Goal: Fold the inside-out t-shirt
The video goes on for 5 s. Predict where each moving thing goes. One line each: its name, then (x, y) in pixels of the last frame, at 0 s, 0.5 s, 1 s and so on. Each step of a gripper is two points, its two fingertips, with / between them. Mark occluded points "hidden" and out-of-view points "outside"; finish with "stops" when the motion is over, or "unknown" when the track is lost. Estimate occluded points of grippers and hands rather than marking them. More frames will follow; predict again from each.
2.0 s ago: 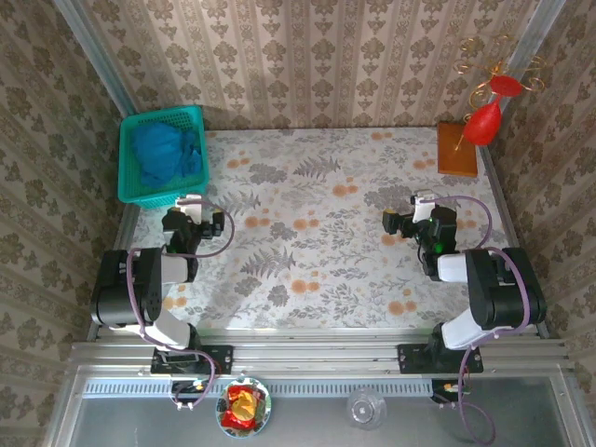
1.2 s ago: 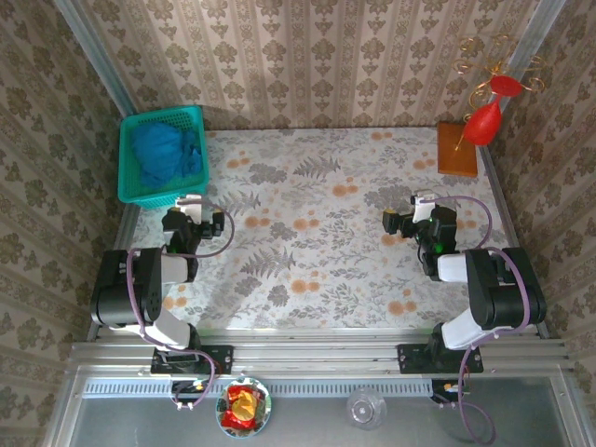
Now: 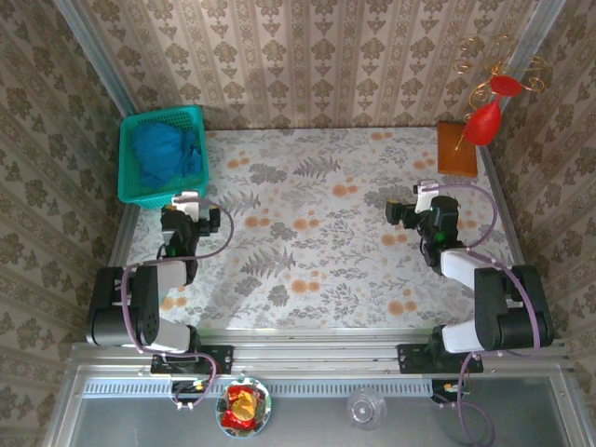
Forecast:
blue t-shirt: (164, 153) (164, 153) (164, 153) (167, 153) (170, 154) (165, 155) (160, 154) (156, 156) (156, 138) (208, 107) (296, 179)
robot's left gripper: (178, 205)/(211, 205) (167, 178)/(201, 175) (168, 166)/(190, 162) (166, 172)/(187, 164) (157, 172)/(166, 166) (148, 162)/(149, 162) (136, 160)/(136, 160) (135, 157)/(135, 156) (140, 88)/(140, 87) (194, 44)/(195, 44) (261, 149)/(263, 149)
robot's right gripper: (392, 201)/(423, 198) (382, 195)/(413, 191) (366, 203)/(398, 196) (361, 211)/(394, 203) (365, 207)/(399, 200) (371, 205)/(407, 198) (376, 205)/(412, 198) (376, 203)/(413, 195) (383, 193)/(421, 186) (390, 185)/(428, 180) (385, 194)/(418, 193)

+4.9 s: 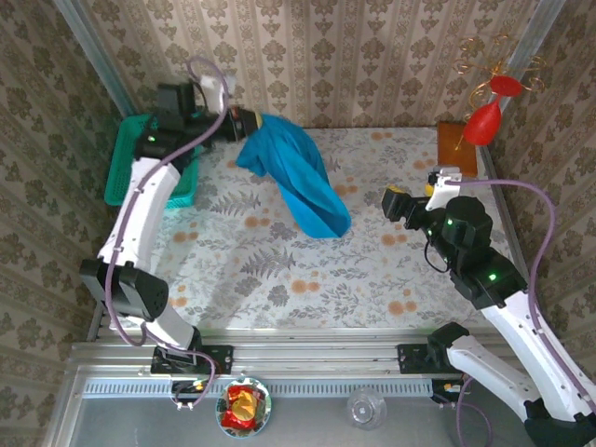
blue t-shirt: (296, 173) (295, 203) (294, 222) (292, 222) (289, 220) (290, 221) (291, 221) (291, 221) (294, 187) (320, 180) (325, 225)
robot's left gripper: (260, 119)/(260, 119) (243, 217)/(255, 214) (241, 234)/(254, 232) (239, 214)/(253, 213) (239, 212)/(247, 209) (236, 207)/(246, 204) (238, 209)/(247, 206) (246, 211)/(246, 211) (221, 162)/(221, 162) (229, 143)/(230, 142) (229, 212)/(238, 207)
robot's right gripper: (390, 187)/(424, 186) (363, 225)/(386, 225) (354, 252)/(369, 251) (349, 242)/(363, 240) (352, 237)/(357, 236) (352, 225)/(354, 225) (350, 230)/(365, 228) (353, 236)/(354, 236) (372, 185)/(373, 185) (450, 118)/(451, 118) (386, 211)/(386, 211)

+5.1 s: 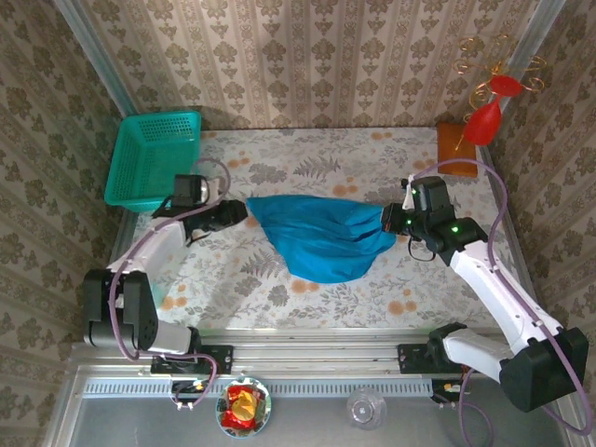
blue t-shirt: (324, 236) (325, 236) (326, 236) (292, 198) (343, 204) (348, 231) (326, 185) (319, 159) (328, 177) (328, 182) (320, 118)
robot's left gripper: (236, 216)/(247, 212) (259, 221)/(268, 220) (265, 223)/(266, 223) (237, 155)/(238, 155) (243, 180)/(243, 180) (248, 232)/(248, 232) (186, 121)/(187, 121) (187, 106)/(188, 106) (149, 104)/(150, 104) (165, 93)/(166, 93) (192, 45)/(193, 44)
robot's right gripper: (385, 214)/(386, 215) (385, 217)/(385, 217) (385, 216)/(386, 216) (390, 203)/(391, 203) (471, 138)/(472, 139) (396, 212)/(397, 212) (424, 151)/(425, 151) (516, 115)/(517, 115) (517, 135)/(518, 135) (501, 115)/(502, 116) (450, 63)/(451, 64)

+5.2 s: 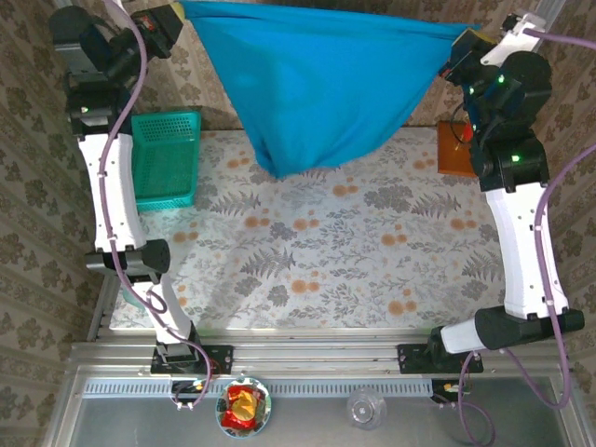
blue t-shirt: (316, 76) (322, 154) (323, 183) (324, 206) stops
robot's left gripper: (179, 8)/(179, 8) (210, 150)/(210, 150) (229, 247)/(229, 247) (230, 242)/(231, 242) (230, 240)/(230, 240) (229, 241)/(230, 241) (229, 243)/(230, 243) (229, 241)/(229, 241) (229, 243)/(230, 242) (229, 241)/(230, 241) (235, 234)/(239, 233)
robot's right gripper: (471, 31)/(472, 32) (427, 172)/(428, 173) (399, 265)/(401, 267) (351, 253)/(360, 253) (272, 250)/(287, 238) (258, 247)/(277, 229) (281, 243)/(298, 223) (295, 240)/(308, 222) (312, 239)/(320, 229) (329, 240)/(330, 239) (326, 242)/(329, 241)

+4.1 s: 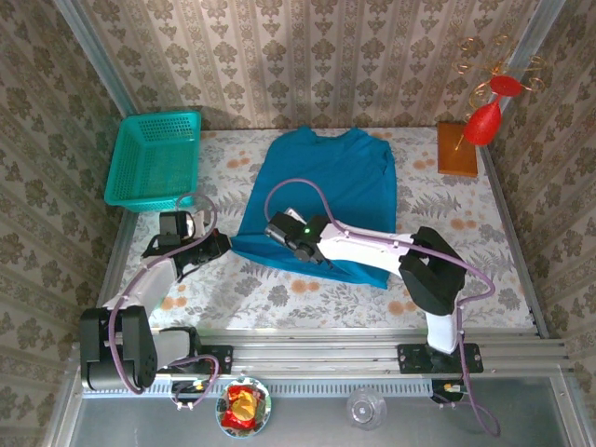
robot's left gripper: (229, 243)/(230, 242) (229, 241)/(231, 240) (238, 234)/(241, 233) (249, 233)/(252, 232) (263, 236)/(267, 236) (299, 231)/(310, 250) (297, 223)/(307, 245) (300, 230)/(303, 235) (302, 226)/(302, 226) (304, 230)/(304, 231) (303, 232)/(303, 233)
robot's right gripper: (315, 239)/(322, 230) (332, 240)/(332, 239) (322, 248)/(326, 244) (319, 267)/(323, 263) (320, 251)/(321, 250) (321, 245)/(321, 244) (321, 245)/(321, 245) (321, 241)/(331, 239) (318, 258)/(340, 247) (335, 247)/(359, 236) (351, 242)/(354, 241)

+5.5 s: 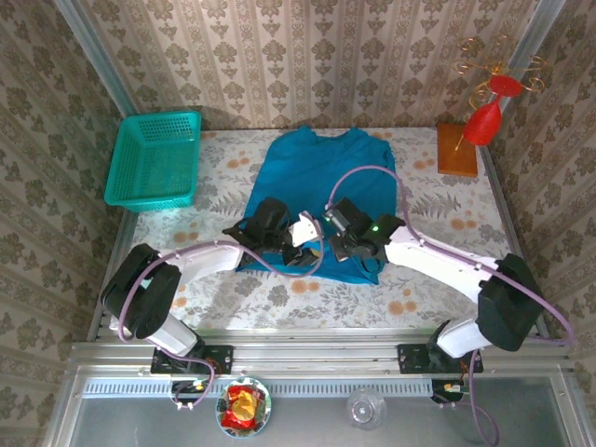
blue t-shirt: (322, 206) (321, 205) (321, 205) (323, 205) (325, 205) (326, 204) (327, 202) (327, 200) (323, 191) (324, 195) (321, 216)
robot's left gripper: (313, 236)/(318, 253) (309, 223)/(322, 245) (293, 209)/(306, 228) (302, 225)/(304, 229) (308, 214)/(308, 215) (311, 204)/(311, 205) (308, 207)/(308, 208) (320, 209)/(320, 210) (326, 213)/(326, 214) (316, 212)/(316, 212) (290, 185)/(291, 185)
robot's right gripper: (342, 241)/(343, 241) (345, 232)/(346, 232) (355, 226)/(356, 226) (358, 225)/(358, 225) (368, 217)/(370, 217) (334, 251)/(337, 250) (311, 257)/(312, 257) (325, 217)/(330, 216) (309, 191)/(331, 190) (314, 198)/(329, 195) (326, 219)/(327, 219)

